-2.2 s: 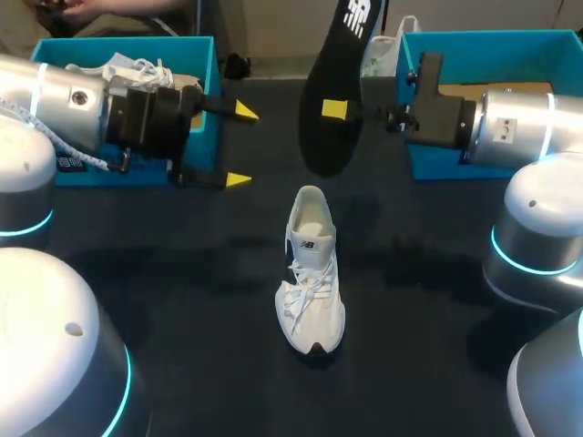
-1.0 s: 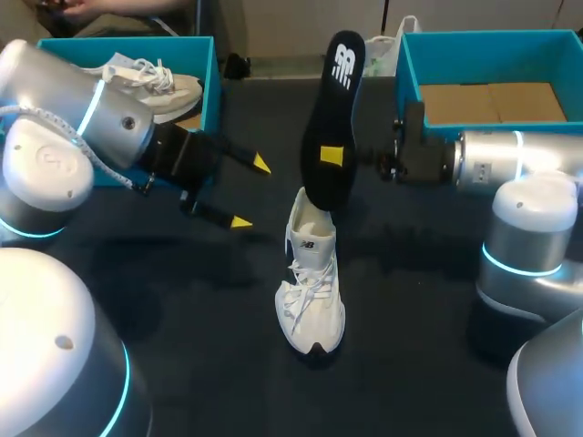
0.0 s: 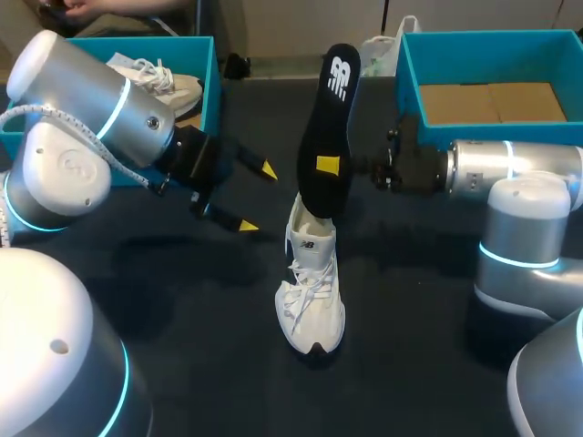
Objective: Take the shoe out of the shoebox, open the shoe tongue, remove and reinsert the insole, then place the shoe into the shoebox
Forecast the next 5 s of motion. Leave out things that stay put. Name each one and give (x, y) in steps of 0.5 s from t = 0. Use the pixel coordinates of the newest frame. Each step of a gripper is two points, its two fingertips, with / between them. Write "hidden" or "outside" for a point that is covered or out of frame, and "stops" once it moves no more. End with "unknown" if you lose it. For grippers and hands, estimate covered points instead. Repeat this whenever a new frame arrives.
black insole: (328, 133) (328, 133) (328, 133) (326, 135) (323, 138) (320, 142) (315, 149) (312, 159) (312, 171) (311, 187) (310, 202)
robot's left gripper: (272, 182)/(256, 227) (272, 182)/(256, 227) (272, 182)/(256, 227) (277, 186)/(263, 230) (289, 193)/(277, 236) stops
robot's right gripper: (317, 164)/(317, 163) (317, 164)/(318, 163) (317, 164)/(317, 163) (317, 164)/(318, 163) (313, 168)/(313, 168) (310, 172)/(310, 172) (304, 178)/(304, 178) (303, 186)/(303, 186) (304, 195)/(304, 195) (305, 210)/(305, 209) (302, 230)/(302, 230)

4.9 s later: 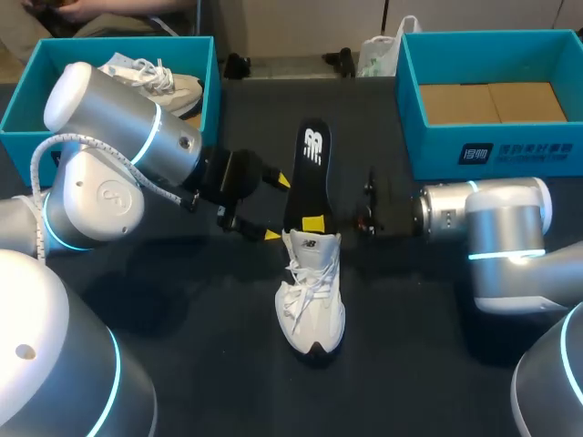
black insole: (310, 200) (311, 210) (312, 206) (312, 206) (312, 214) (311, 229) (313, 229) (313, 229) (313, 236) (313, 243) (312, 248)
robot's right gripper: (303, 227)/(303, 226) (303, 237)/(303, 236) (301, 226)/(302, 223) (305, 212)/(306, 211) (306, 223)/(306, 223) (304, 242)/(304, 242) (303, 232)/(304, 231) (310, 218)/(311, 217) (310, 231)/(310, 231) (307, 242)/(307, 242) (305, 232)/(308, 230)

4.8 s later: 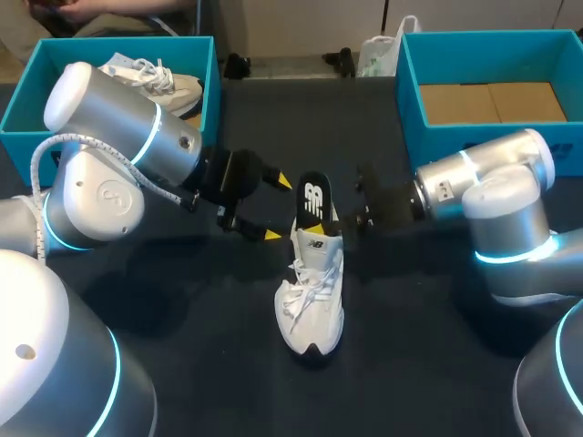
black insole: (312, 248) (312, 248) (312, 252) (311, 262) (311, 263) (311, 264) (311, 265) (311, 267) stops
robot's right gripper: (305, 238)/(307, 237) (308, 222)/(310, 221) (311, 224)/(311, 224) (307, 238)/(308, 238) (307, 228)/(309, 227) (311, 221)/(311, 220) (309, 236)/(309, 235) (305, 231)/(308, 230) (304, 218)/(308, 215) (299, 204)/(303, 200) (310, 181)/(315, 177)

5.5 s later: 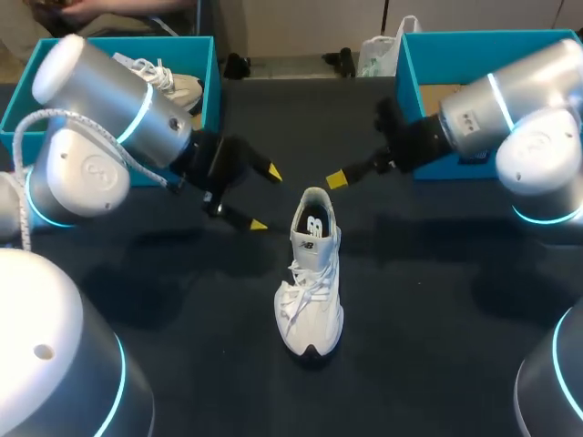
robot's left gripper: (276, 183)/(263, 226) (247, 161)/(230, 204) (218, 131)/(197, 175) (183, 96)/(157, 138) (168, 82)/(140, 123) stops
robot's right gripper: (330, 185)/(333, 183) (336, 189)/(336, 189) (331, 186)/(331, 186) (331, 186)/(331, 186) (327, 199)/(327, 199) (324, 201)/(324, 201) (324, 214)/(324, 214) (317, 230)/(317, 230) (319, 238)/(319, 238) (318, 243)/(318, 243) (315, 252)/(315, 252)

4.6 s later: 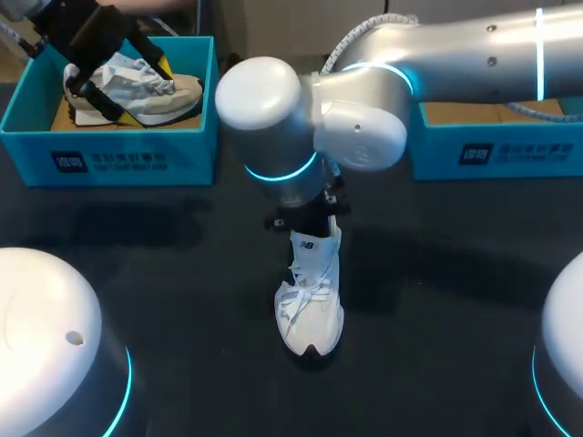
robot's right gripper: (318, 245)/(318, 245) (315, 252)/(315, 252) (316, 235)/(316, 235) (321, 234)/(321, 234) (319, 234)/(319, 234) (320, 219)/(320, 219) (315, 231)/(315, 231) (313, 231)/(313, 231) (313, 237)/(313, 237) (296, 242)/(319, 243) (284, 245)/(332, 247)

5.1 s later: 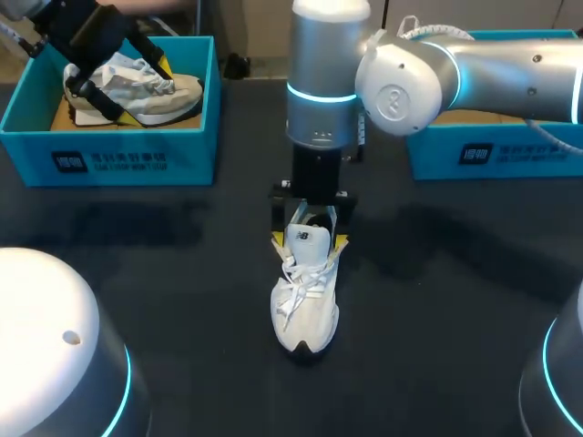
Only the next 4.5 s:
robot's right gripper: (284, 246)/(332, 248) (279, 249)/(329, 252) (281, 254)/(333, 258) (269, 268)/(321, 275) (289, 271)/(302, 273) (303, 262)/(316, 262) (310, 252)/(323, 251) (317, 236)/(330, 235) (319, 226)/(332, 224) (320, 229)/(333, 227)

